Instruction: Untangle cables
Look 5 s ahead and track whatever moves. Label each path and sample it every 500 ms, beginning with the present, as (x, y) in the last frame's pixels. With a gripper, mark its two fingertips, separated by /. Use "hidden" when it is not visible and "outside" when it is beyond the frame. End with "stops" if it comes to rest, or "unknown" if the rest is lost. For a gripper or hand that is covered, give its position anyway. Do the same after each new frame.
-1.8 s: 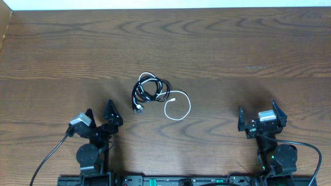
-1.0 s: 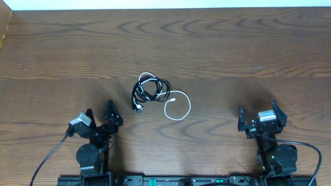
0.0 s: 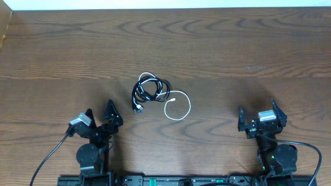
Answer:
robot's left gripper: (91, 105)/(112, 99) (91, 105)/(112, 99) (91, 105)/(112, 99) (91, 105)/(112, 99) (94, 103)/(116, 99) (83, 93)/(110, 84) (94, 89)/(118, 77) (97, 93)/(121, 80) (104, 96)/(117, 89) (114, 107)/(115, 107) (118, 116)/(119, 116)

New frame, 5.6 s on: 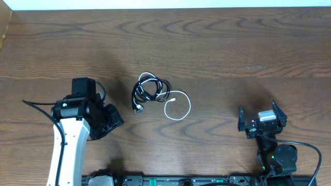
robot's left gripper: (113, 122)/(125, 116) (114, 121)/(125, 115) (112, 98)/(123, 92) (115, 86)/(117, 85) (119, 84)/(120, 83) (120, 71)/(121, 71) (119, 69)/(121, 68) stops

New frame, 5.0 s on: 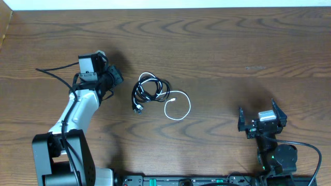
black cable: (150, 92) (150, 92) (150, 92) (156, 91) (162, 90) (169, 89) (175, 93) (180, 95) stops
white cable: (164, 96) (164, 96) (164, 96) (168, 95) (172, 93) (176, 92) (182, 95) (187, 98) stops
robot's left gripper: (118, 68)/(121, 67) (121, 67)/(128, 64) (137, 69)/(145, 67) (137, 76)/(145, 74) (150, 75)/(150, 75) (162, 73)/(163, 74) (176, 79)/(176, 79) (177, 79)/(177, 79) (180, 80)/(181, 81) (182, 80)/(183, 80) (183, 79)/(183, 79)
robot's right gripper: (241, 107)/(270, 101) (235, 107)/(265, 99) (236, 103)/(267, 91) (221, 95)/(244, 79) (218, 96)/(241, 81) (215, 93)/(236, 85) (200, 96)/(212, 95) (201, 92)/(213, 92) (196, 98)/(208, 98) (177, 100)/(191, 97) (172, 90)/(181, 89)

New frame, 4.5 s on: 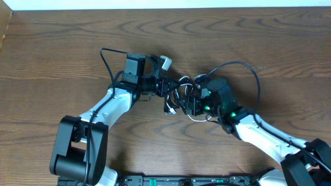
black cable: (181, 96) (181, 96) (184, 96) (188, 96) (193, 97) (195, 98) (195, 99) (197, 100) stops
white cable: (188, 100) (188, 99) (191, 98) (195, 97) (199, 96) (201, 96) (202, 97) (203, 100) stops
robot's left gripper: (182, 80)/(183, 80) (183, 79)/(183, 79) (181, 78)/(184, 78) (172, 78)/(182, 79) (177, 79)/(185, 81) (186, 85)/(192, 87) (188, 89)/(194, 91) (191, 92)/(197, 94) (191, 93)/(191, 93) (190, 92)/(191, 93) (194, 94)/(194, 95)
robot's right gripper: (177, 100)/(191, 97) (172, 90)/(181, 89) (178, 88)/(178, 88) (189, 88)/(189, 88) (191, 87)/(191, 87) (190, 89)/(190, 89) (190, 89)/(190, 89) (190, 89)/(190, 89) (193, 95)/(193, 95) (193, 96)/(201, 96) (192, 91)/(198, 92)

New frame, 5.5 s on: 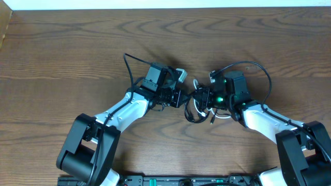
black cable: (200, 104) (199, 107) (207, 123) (216, 127) (206, 128) (204, 127) (204, 125) (204, 125) (202, 128) (202, 129) (202, 130)
white cable: (209, 103) (220, 107) (221, 110) (220, 111) (217, 113) (213, 113) (212, 112) (213, 113) (213, 114) (214, 116) (215, 118)
robot's left gripper: (193, 95)/(194, 95) (169, 91)/(170, 92) (120, 86)/(120, 85) (128, 83)/(139, 78) (152, 82)/(167, 83) (161, 84)/(175, 87) (180, 89)/(194, 92) (197, 100)/(204, 102) (199, 99)/(200, 99) (200, 101)/(200, 101) (202, 103)/(202, 103)
robot's right gripper: (194, 95)/(194, 95) (207, 96)/(207, 96) (222, 99)/(222, 99) (217, 94)/(221, 96) (209, 95)/(211, 96) (193, 100)/(199, 98) (214, 95)/(227, 98) (214, 102)/(228, 104) (210, 103)/(224, 103) (214, 99)/(233, 97) (216, 101)/(229, 100)

